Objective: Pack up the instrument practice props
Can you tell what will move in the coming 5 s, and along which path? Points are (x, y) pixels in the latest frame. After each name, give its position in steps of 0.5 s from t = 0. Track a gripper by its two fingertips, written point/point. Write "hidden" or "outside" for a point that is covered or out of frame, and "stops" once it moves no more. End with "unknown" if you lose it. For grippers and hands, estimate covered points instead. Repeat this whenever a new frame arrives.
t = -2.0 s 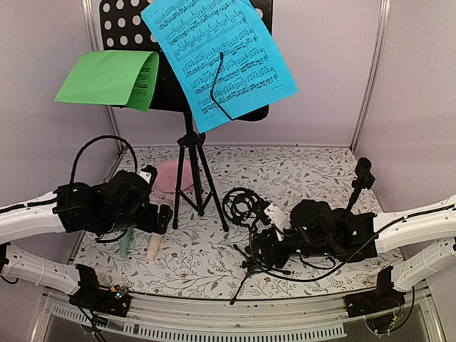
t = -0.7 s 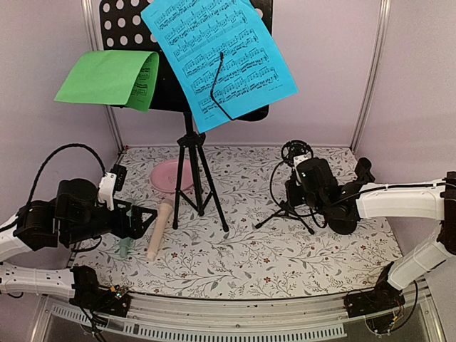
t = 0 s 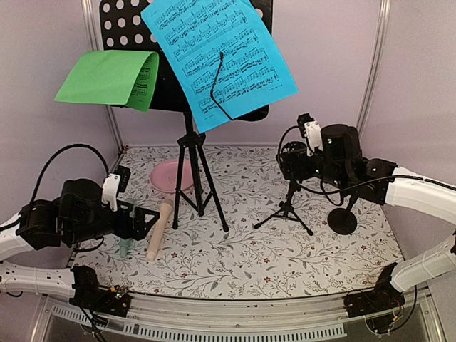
green music sheet: (112, 79) (112, 79) (112, 79) (112, 79) (112, 79) (112, 79) (112, 79) (111, 77) (116, 71) (124, 43) (120, 24)
robot's left gripper: (134, 208)/(160, 217) (134, 207)/(159, 215) (131, 175)/(153, 176) (107, 153)/(112, 142) (98, 124)/(90, 111) (120, 111)/(119, 92) (131, 95)/(132, 80) (124, 83)/(124, 82) (120, 53)/(120, 53) outside outside
robot's right gripper: (277, 158)/(305, 151) (230, 192)/(247, 173) (210, 208)/(223, 192) (213, 210)/(225, 193) (213, 210)/(226, 193) (212, 210)/(225, 194) (212, 210)/(225, 195) (212, 213)/(224, 197) (211, 215)/(224, 199) (211, 217)/(223, 201) (208, 219)/(220, 203)

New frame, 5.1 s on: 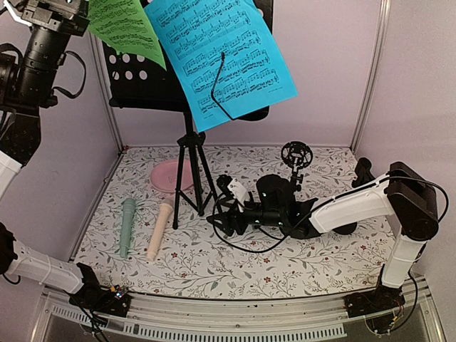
green music sheet: (118, 21) (131, 43) (145, 109) (160, 155) (191, 203) (202, 217) (210, 216) (217, 221) (222, 255) (236, 268) (239, 267)
robot's left gripper: outside outside (137, 59)/(137, 59) (177, 130)/(177, 130) (219, 183)/(219, 183) (213, 198)/(213, 198) (215, 195)/(215, 195) (210, 207)/(210, 207) (242, 217)/(242, 217) (241, 236)/(241, 236) (241, 233)/(245, 233)
robot's right gripper: (208, 219)/(220, 203) (208, 221)/(220, 204) (209, 222)/(221, 205) (214, 211)/(229, 195) (233, 200)/(252, 188) (244, 194)/(265, 183) (251, 188)/(273, 177) (258, 184)/(281, 174) (263, 180)/(286, 171) stops

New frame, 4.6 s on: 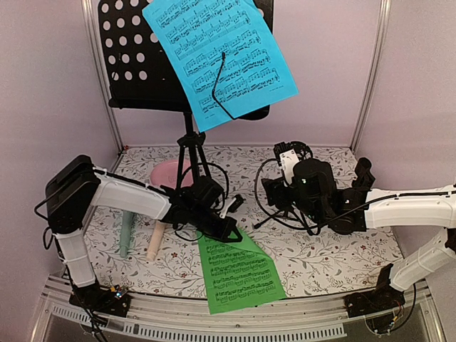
green music sheet: (239, 269) (239, 267) (241, 254) (239, 267) stops
robot's left gripper: (240, 239)/(240, 239) (242, 230)/(248, 231) (234, 204)/(255, 209) (235, 217)/(258, 225) (197, 200)/(218, 221) (178, 151)/(190, 174) (154, 100)/(172, 102) (139, 114)/(160, 110) (144, 146)/(171, 146) (169, 186)/(195, 196) (171, 184)/(197, 195)
robot's right gripper: (263, 180)/(286, 171) (262, 181)/(286, 172) (261, 182)/(284, 173) (258, 184)/(280, 174) (253, 189)/(272, 175) (250, 190)/(268, 174) (259, 187)/(276, 168) (296, 151)/(313, 130) (286, 84)/(302, 75) (273, 89)/(279, 86) (283, 85)/(283, 85)

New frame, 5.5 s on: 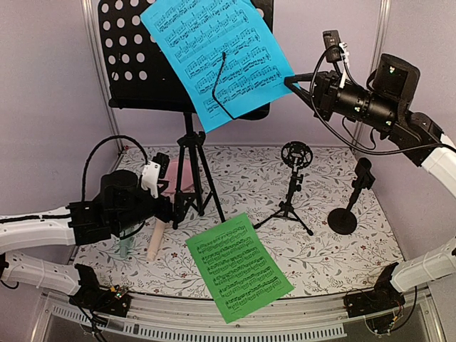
blue music sheet: (219, 56) (224, 51) (224, 51) (225, 50) (244, 48) (271, 45) (316, 44) (310, 75) (284, 190) (278, 205) (270, 206)
robot's left gripper: (168, 184)/(194, 195) (172, 190)/(198, 202) (173, 188)/(199, 201) (173, 188)/(200, 201) (175, 190)/(201, 203) (175, 190)/(201, 203) (175, 191)/(202, 204) (176, 191)/(202, 204) (171, 190)/(198, 203) stops
robot's right gripper: (286, 80)/(286, 80) (298, 66)/(298, 66) (272, 81)/(283, 69) (274, 70)/(274, 70) (295, 52)/(295, 52) (324, 38)/(324, 38) (357, 51)/(357, 51) (360, 102)/(361, 101) (301, 186)/(301, 186) (282, 234)/(282, 234) (278, 202)/(278, 202)

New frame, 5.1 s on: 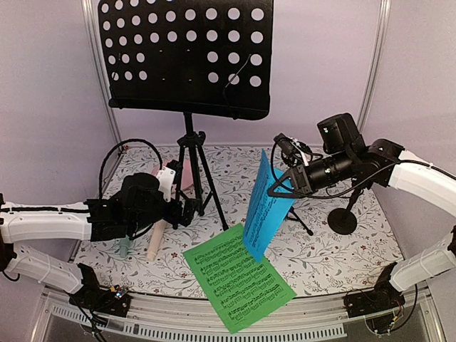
blue music sheet: (268, 206) (229, 247) (244, 260) stops
robot's left gripper: (172, 189)/(198, 201) (162, 185)/(191, 195) (159, 182)/(188, 192) (159, 182)/(188, 192) (159, 182)/(187, 191) (155, 180)/(182, 190) (150, 177)/(176, 189) (161, 170)/(187, 181) (162, 159)/(184, 167) (172, 163)/(187, 171) (179, 167)/(189, 172)
robot's right gripper: (269, 194)/(269, 194) (247, 220)/(247, 220) (280, 252)/(280, 252) (275, 247)/(279, 246) (270, 236)/(288, 230) (256, 207)/(276, 198) (254, 195)/(276, 182) (255, 201)/(274, 186) (254, 206)/(273, 190) stops

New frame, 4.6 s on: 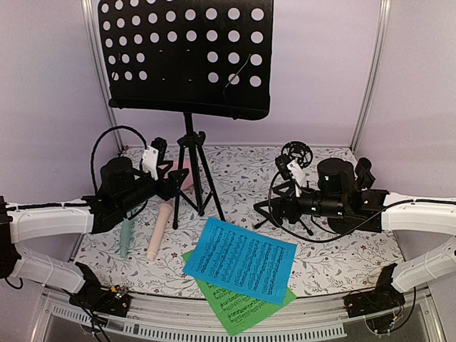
black perforated music stand: (188, 100) (187, 100) (187, 100) (187, 100) (187, 100) (192, 99) (201, 98) (196, 99) (198, 100) (197, 100) (194, 100)
robot's left gripper: (173, 163)/(187, 171) (179, 166)/(188, 171) (179, 167)/(183, 169) (171, 156)/(193, 168) (196, 165)/(221, 168) (202, 169)/(216, 170) (213, 172)/(218, 173) (207, 174)/(211, 176) stops
robot's right gripper: (255, 207)/(273, 191) (254, 208)/(273, 192) (252, 212)/(270, 195) (249, 216)/(266, 199) (250, 213)/(267, 195) (251, 213)/(268, 196) (251, 212)/(268, 195) (251, 214)/(268, 196) (237, 204)/(252, 185) (212, 146)/(229, 130) (210, 147)/(216, 141)

